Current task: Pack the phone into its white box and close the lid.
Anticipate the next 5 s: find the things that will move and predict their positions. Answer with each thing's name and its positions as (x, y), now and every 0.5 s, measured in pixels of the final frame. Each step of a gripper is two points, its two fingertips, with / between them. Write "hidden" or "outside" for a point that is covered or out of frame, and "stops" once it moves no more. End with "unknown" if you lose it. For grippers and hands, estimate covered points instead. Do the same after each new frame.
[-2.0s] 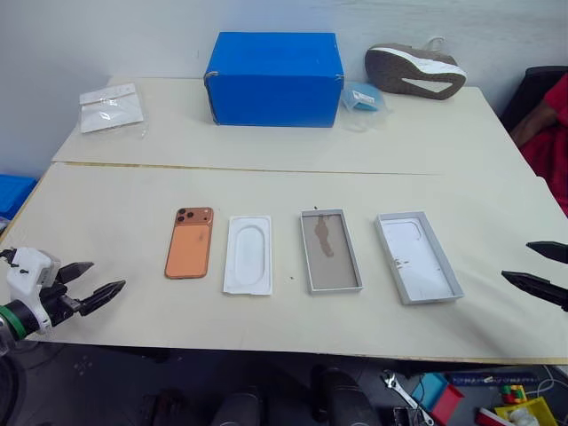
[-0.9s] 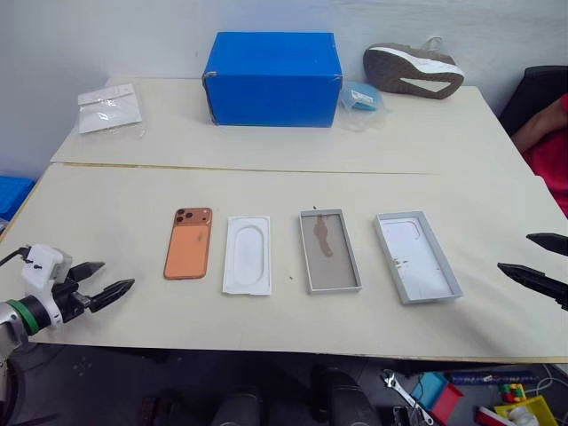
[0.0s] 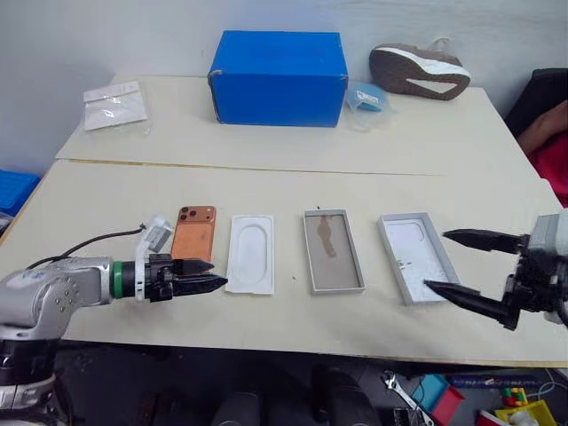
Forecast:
white insert tray: (250, 254) (253, 253) (261, 251) (273, 247) (263, 257) (268, 257) (275, 244) (296, 250) (316, 256) (334, 260) (335, 261)
white box base with brown interior: (334, 251) (336, 251) (337, 251) (337, 251) (332, 250) (335, 251) (325, 259) (328, 260) stops
left gripper: (214, 265)/(228, 280) (237, 271)/(247, 272) (248, 272)/(255, 270) (256, 272)/(259, 270) (239, 273)/(242, 272) (240, 272)/(244, 271) (248, 262)/(251, 260) (270, 265)/(274, 264) (292, 269)/(295, 268) (310, 272)/(313, 271) (307, 267)/(319, 264)
right gripper: (442, 234)/(423, 281) (382, 253)/(374, 308) (371, 255)/(362, 309) (373, 256)/(361, 308) (365, 261)/(359, 312) (335, 281)/(335, 293) (320, 301)/(320, 305) (345, 289)/(338, 307) (374, 277)/(358, 311) (397, 268)/(375, 315) (394, 269)/(373, 316)

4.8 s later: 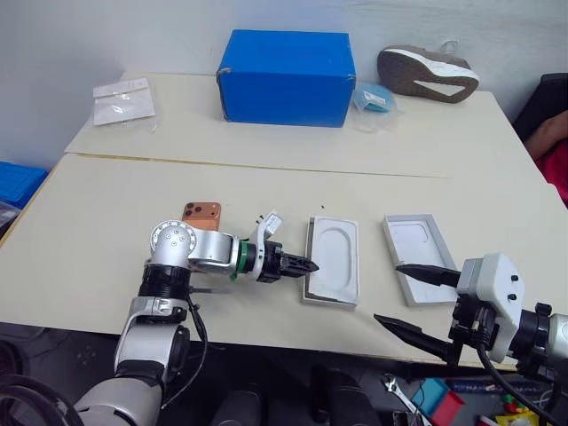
orange phone: (198, 238) (197, 237) (193, 237) (193, 236) (195, 235) (195, 235) (190, 236) (189, 237) (194, 237) (212, 238) (226, 240)
left gripper: (308, 271)/(319, 268) (307, 263)/(317, 259) (287, 259)/(291, 261) (276, 251)/(278, 254) (284, 250)/(285, 252) (291, 247)/(291, 250) (238, 234)/(244, 232) (166, 242)/(175, 237) (162, 246)/(171, 242) (193, 243)/(207, 240) (209, 246)/(225, 243)
right gripper: (395, 268)/(374, 315) (392, 269)/(372, 317) (353, 257)/(345, 280) (322, 254)/(320, 262) (323, 248)/(323, 250) (328, 244)/(328, 246) (318, 240)/(318, 243) (293, 245)/(293, 248) (260, 249)/(260, 251) (242, 251)/(242, 253) (243, 251)/(243, 253)

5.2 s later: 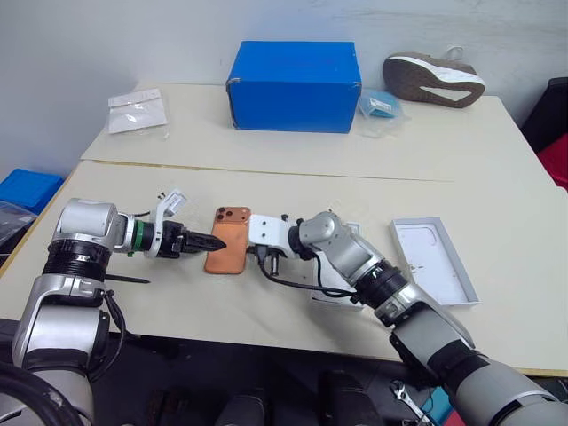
orange phone: (228, 241) (232, 242) (229, 243) (234, 242) (236, 242) (226, 244) (211, 246) (202, 247) (218, 243) (224, 241) (210, 241)
white insert tray: (336, 264) (335, 263) (331, 263) (334, 264) (335, 264) (328, 262) (317, 260) (317, 260) (328, 261) (334, 262) (322, 261)
white box base with brown interior: (336, 265) (335, 265) (331, 265) (334, 266) (335, 266) (328, 264) (317, 262) (317, 262) (328, 263) (334, 264) (322, 263)
white box lid with phone picture: (434, 262) (433, 261) (428, 261) (433, 264) (434, 265) (425, 260) (407, 251) (399, 248) (414, 255) (422, 258) (406, 252)
left gripper: (210, 248)/(227, 245) (217, 259)/(231, 252) (214, 261)/(232, 255) (218, 260)/(237, 251) (219, 260)/(234, 248) (211, 262)/(228, 253) (192, 267)/(214, 260) (168, 271)/(187, 257) (188, 264)/(209, 253) (209, 264)/(226, 252) (233, 270)/(243, 253)
right gripper: (246, 249)/(246, 252) (254, 245)/(254, 248) (252, 250)/(252, 253) (256, 248)/(256, 251) (257, 249)/(257, 252) (252, 250)/(252, 253) (249, 250)/(249, 253) (249, 250)/(249, 253) (243, 252)/(243, 255) (246, 249)/(246, 252) (240, 251)/(240, 254)

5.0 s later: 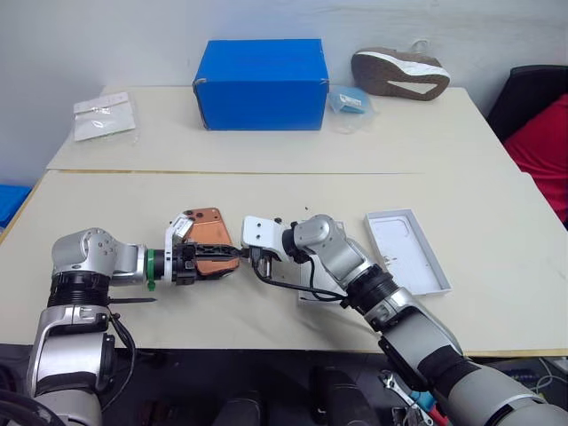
orange phone: (210, 241) (197, 235) (201, 232) (241, 236) (318, 241) (336, 260) (343, 262) (340, 262) (335, 261) stops
white insert tray: (322, 261) (319, 260) (323, 261) (336, 263) (339, 264) (340, 264) (343, 264) (341, 264) (337, 265) stops
white box base with brown interior: (322, 263) (319, 262) (323, 262) (336, 265) (339, 267) (340, 267) (343, 267) (341, 266) (337, 267) stops
white box lid with phone picture: (406, 252) (400, 249) (406, 252) (423, 259) (427, 261) stops
left gripper: (233, 270)/(243, 253) (209, 265)/(220, 249) (212, 265)/(218, 259) (247, 277)/(254, 272) (322, 282)/(328, 279) (343, 297)/(350, 295) (351, 297)/(359, 295) (354, 300)/(375, 283) (346, 303)/(366, 288) (343, 304)/(363, 295) (344, 306)/(363, 302)
right gripper: (240, 251)/(240, 254) (240, 252)/(240, 255) (255, 250)/(254, 257) (320, 236)/(312, 264) (382, 242)/(361, 286) (390, 246)/(366, 287) (392, 244)/(367, 285) (397, 243)/(373, 286) (399, 243)/(372, 283) (392, 245)/(367, 286) (391, 244)/(365, 284)

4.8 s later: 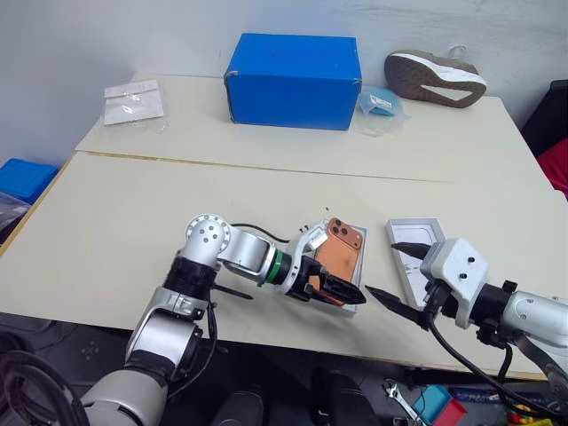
white box lid with phone picture: (429, 263) (429, 263) (430, 263) (429, 262) (428, 261) (428, 262) (426, 261) (424, 260) (424, 260) (375, 239) (309, 223)
left gripper: (345, 306)/(366, 301) (341, 305)/(360, 303) (336, 302)/(352, 305) (327, 300)/(342, 302) (324, 294)/(339, 291) (320, 280)/(331, 285) (307, 254)/(310, 278) (295, 228)/(288, 270) (287, 229)/(281, 270) (275, 237)/(271, 277) (263, 239)/(262, 278)
right gripper: (390, 246)/(365, 286) (391, 242)/(365, 282) (390, 241)/(364, 281) (389, 242)/(363, 281) (387, 242)/(362, 281) (392, 244)/(363, 279) (406, 249)/(372, 270) (421, 253)/(381, 262) (404, 246)/(388, 254) (354, 228)/(354, 233) (295, 206)/(298, 211)

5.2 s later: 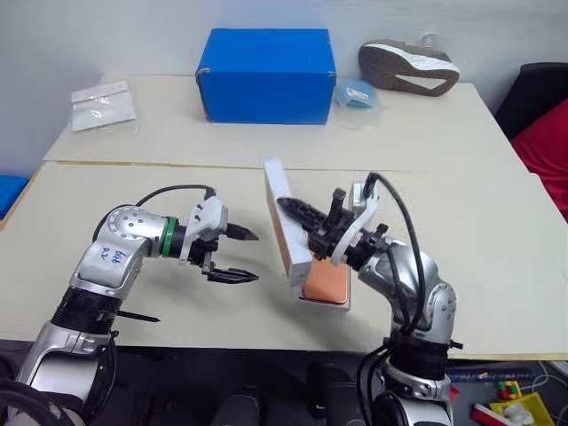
orange phone: (325, 263) (327, 263) (329, 263) (332, 264) (343, 265) (348, 266) (351, 267) hidden hidden hidden hidden
white box base with brown interior: (324, 264) (326, 264) (328, 265) (332, 265) (342, 267) (347, 268) (350, 270) hidden hidden hidden hidden
white box lid with phone picture: (287, 222) (287, 236) (289, 246) (296, 253) (318, 256) (342, 267) (346, 268) (348, 265) (347, 261) (345, 263) (342, 263)
left gripper: (259, 239)/(259, 278) (255, 233)/(258, 266) (267, 240)/(269, 255) (282, 250)/(283, 253) (307, 249)/(308, 252) (327, 248)/(328, 251) (313, 244)/(314, 247) (320, 238)/(320, 242) (324, 238)/(325, 241) (332, 242)/(332, 245) (318, 243)/(318, 247)
right gripper: (277, 200)/(279, 204) (279, 212)/(281, 216) (283, 224)/(285, 229) (295, 231)/(299, 239) (356, 272)/(343, 280) (385, 294)/(379, 302) (361, 323)/(359, 327) (351, 319)/(350, 322) (350, 303)/(348, 305) (355, 284)/(353, 287) (359, 274)/(358, 277)

